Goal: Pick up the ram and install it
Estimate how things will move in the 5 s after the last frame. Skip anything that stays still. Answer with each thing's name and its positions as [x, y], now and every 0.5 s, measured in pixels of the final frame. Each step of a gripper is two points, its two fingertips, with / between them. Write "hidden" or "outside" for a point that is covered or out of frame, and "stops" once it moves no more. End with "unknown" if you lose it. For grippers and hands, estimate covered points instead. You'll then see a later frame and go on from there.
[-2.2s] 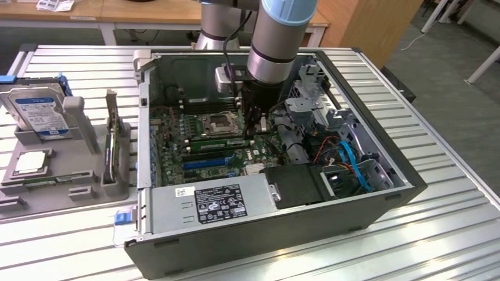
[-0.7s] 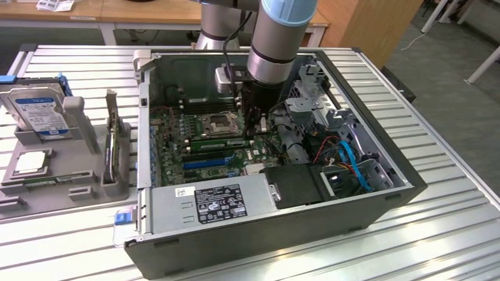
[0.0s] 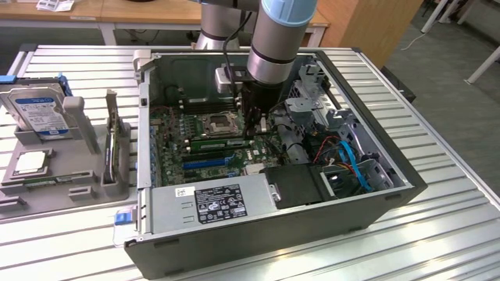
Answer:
black robot gripper: [249, 140]/[248, 136] [249, 140]/[248, 136] [249, 138]/[248, 134] [249, 136]/[248, 132] [249, 134]/[248, 130] [249, 134]/[248, 130] [247, 134]/[247, 130] [245, 134]/[244, 130] [240, 135]/[239, 131] [235, 136]/[235, 132] [230, 136]/[229, 132]

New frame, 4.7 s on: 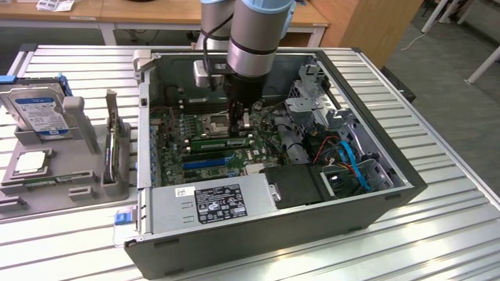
black robot gripper: [234, 136]/[233, 132] [228, 136]/[227, 132] [223, 137]/[223, 133] [218, 137]/[218, 133] [215, 138]/[215, 134] [213, 138]/[213, 134] [211, 138]/[211, 134] stops

